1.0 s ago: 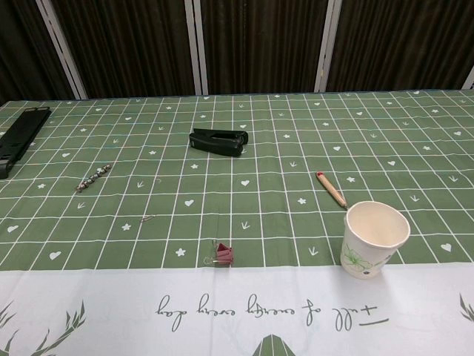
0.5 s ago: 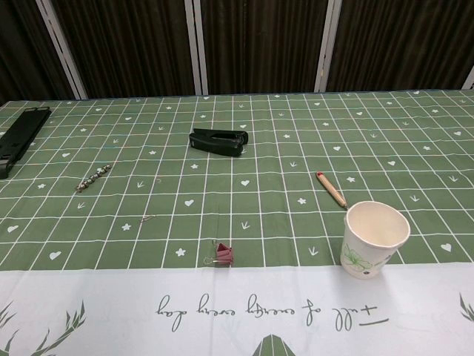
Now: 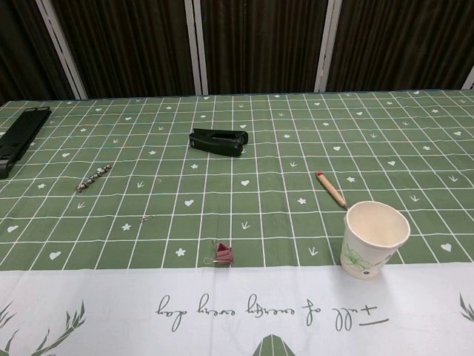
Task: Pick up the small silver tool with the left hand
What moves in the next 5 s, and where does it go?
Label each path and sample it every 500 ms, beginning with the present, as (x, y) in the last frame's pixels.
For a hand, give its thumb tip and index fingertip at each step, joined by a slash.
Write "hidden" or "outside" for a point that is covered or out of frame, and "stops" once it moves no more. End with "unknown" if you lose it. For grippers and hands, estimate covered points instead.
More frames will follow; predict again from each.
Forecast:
five-fingered robot hand: outside outside (10, 168)/(33, 136) (27, 162)/(55, 130) (60, 174)/(94, 138) (64, 181)/(105, 140) (68, 185)/(108, 144) (79, 188)/(118, 146) (97, 188)/(134, 147) (107, 186)/(137, 149) (92, 180)/(109, 154)

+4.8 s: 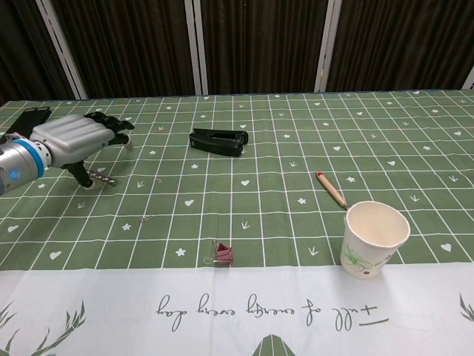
small silver twisted drill bit: (101, 178) (101, 178) (101, 178) (102, 178) (102, 178) (103, 178) (108, 168) (111, 144) (112, 137) (123, 159) (132, 180)
five-fingered robot hand: (102, 185)/(130, 151) (81, 175)/(88, 158) (81, 174)/(86, 162) (85, 174)/(89, 166) (87, 175)/(91, 170) (87, 177)/(90, 171) (92, 166)/(92, 161) (96, 138)/(99, 132) (99, 124)/(102, 119) (117, 143)/(121, 139) (128, 165)/(132, 162)

